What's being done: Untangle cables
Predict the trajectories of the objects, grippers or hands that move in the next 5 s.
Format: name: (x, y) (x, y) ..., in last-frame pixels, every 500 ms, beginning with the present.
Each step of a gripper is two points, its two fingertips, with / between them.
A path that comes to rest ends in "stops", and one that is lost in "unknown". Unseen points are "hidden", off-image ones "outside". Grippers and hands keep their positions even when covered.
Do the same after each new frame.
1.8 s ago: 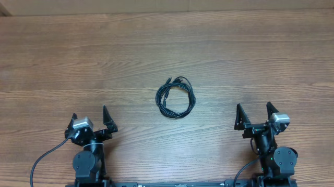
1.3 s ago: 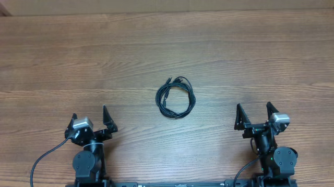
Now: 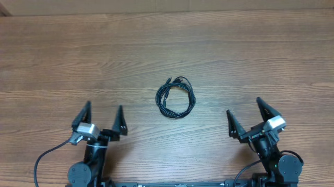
robot's left gripper: (92, 101)/(121, 106) (93, 107)/(125, 119) (83, 110)/(117, 119) (78, 100)/(113, 104) (87, 108)/(120, 115) (84, 111)/(118, 115) (97, 104)/(125, 100) (135, 89)/(156, 90) (160, 87)/(181, 94) (154, 83)/(176, 89) (155, 88)/(176, 93)
robot's right gripper: (229, 110)/(256, 98) (238, 115)/(270, 100) (250, 103)/(285, 91) (268, 101)/(307, 99) (254, 113)/(287, 105) (250, 115)/(281, 104) (248, 107)/(279, 96) stops

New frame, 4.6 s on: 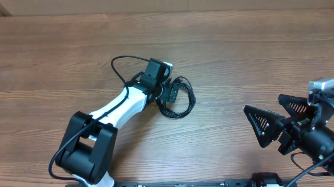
black cable bundle: (176, 98) (176, 98) (176, 98) (178, 98) (178, 91) (175, 80) (178, 82) (180, 90) (173, 89) (174, 85) (174, 82)
robot's left gripper: (153, 84)/(175, 91) (155, 88)/(177, 94) (154, 91)/(175, 97) (160, 94)/(169, 96) (165, 91)/(165, 91) (160, 69)/(160, 69) (160, 72)/(160, 72) (160, 80)/(160, 80) (152, 78)/(152, 78) (149, 76)/(150, 76) (149, 77)/(149, 77)
robot's right gripper: (247, 108)/(278, 96) (247, 108)/(278, 96) (247, 107)/(278, 96) (247, 107)/(278, 96) (249, 95)/(281, 88) (234, 71)/(261, 68) (207, 78)/(222, 69) (186, 87)/(194, 77) (185, 77)/(193, 69) (188, 74)/(192, 70) (188, 70)/(188, 70)

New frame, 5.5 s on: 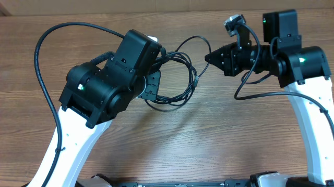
black cable bundle: (174, 78) (172, 82) (171, 86) (173, 87) (174, 86) (178, 85) (187, 85) (187, 85) (187, 85) (200, 87) (199, 86)
robot's left gripper: (146, 78)/(146, 78) (144, 79)/(144, 79) (153, 78)/(153, 79) (153, 79)/(153, 79) (151, 80)/(151, 80) (157, 77)/(157, 77) (167, 76)/(167, 76) (156, 78)/(156, 78) (168, 77)/(168, 77) (182, 77)/(182, 77) (181, 76)/(181, 76)
robot's right gripper: (208, 57)/(208, 57) (216, 60)/(235, 53) (188, 78)/(195, 71) (195, 67)/(195, 67) (227, 52)/(227, 52) (203, 68)/(213, 59) (201, 67)/(201, 67) (222, 51)/(222, 51) (214, 62)/(227, 53) (210, 63)/(210, 63) (205, 69)/(216, 60)

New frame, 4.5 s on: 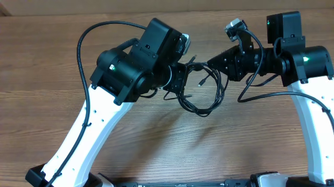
black cable bundle: (200, 87) (199, 86) (192, 80) (189, 76) (178, 82) (177, 71) (181, 47) (183, 46) (185, 42) (184, 43) (181, 48)
robot's left gripper: (182, 77)/(182, 77) (181, 76)/(181, 76) (173, 74)/(173, 74) (166, 76)/(166, 76) (156, 79)/(157, 79) (150, 57)/(150, 57) (162, 45)/(162, 45) (169, 45)/(169, 45) (179, 42)/(179, 42) (186, 49)/(187, 49) (171, 50)/(171, 50)
robot's right gripper: (210, 63)/(210, 63) (205, 69)/(216, 60) (209, 64)/(209, 64) (235, 51)/(235, 51) (253, 48)/(264, 45) (216, 66)/(227, 61) (189, 71)/(197, 64) (185, 69)/(193, 62) (186, 66)/(192, 63) (189, 62)/(189, 62) (183, 68)/(192, 58)

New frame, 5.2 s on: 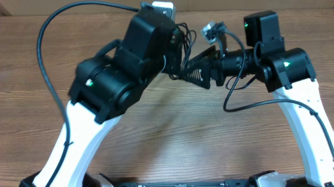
black cable bundle: (180, 50) (165, 45) (172, 48) (177, 54) (177, 60) (177, 61) (176, 65) (176, 67) (174, 66) (171, 62) (166, 55)
robot's left gripper: (170, 44)/(170, 44) (154, 36)/(154, 35) (166, 44)/(166, 44) (160, 45)/(161, 45) (149, 51)/(159, 48) (171, 54)/(189, 60) (159, 50)/(179, 53) (154, 61)/(170, 58) (163, 58)/(164, 58) (162, 57)/(162, 57) (160, 53)/(160, 53)
robot's right gripper: (180, 76)/(188, 64) (178, 83)/(183, 67) (180, 78)/(184, 65) (181, 71)/(181, 71) (185, 67)/(185, 67) (184, 65)/(184, 65) (183, 73)/(183, 73) (176, 78)/(176, 78) (175, 79)/(175, 78) (176, 77)/(176, 77) (172, 75)/(172, 75)

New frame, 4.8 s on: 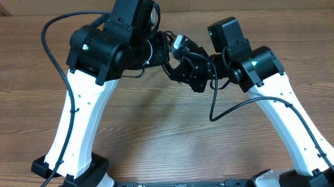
black cable bundle: (169, 56) (162, 54) (183, 65) (194, 67) (208, 81) (221, 95) stops
robot's left gripper: (163, 53)/(163, 53) (154, 56)/(154, 56) (140, 55)/(141, 55) (117, 54)/(120, 54) (110, 56)/(125, 51) (138, 65)/(155, 65) (173, 81)/(190, 84) (197, 94)/(213, 97) (205, 100)/(219, 102) (198, 100)/(211, 105) (202, 94)/(214, 98)
robot's right gripper: (173, 76)/(174, 76) (177, 68)/(177, 68) (212, 51)/(212, 51) (216, 46)/(216, 46) (212, 49)/(215, 47) (220, 49)/(236, 42) (247, 38)/(271, 34) (251, 53)/(274, 49) (248, 63)/(270, 57) (245, 66)/(267, 58) (242, 67)/(263, 59)

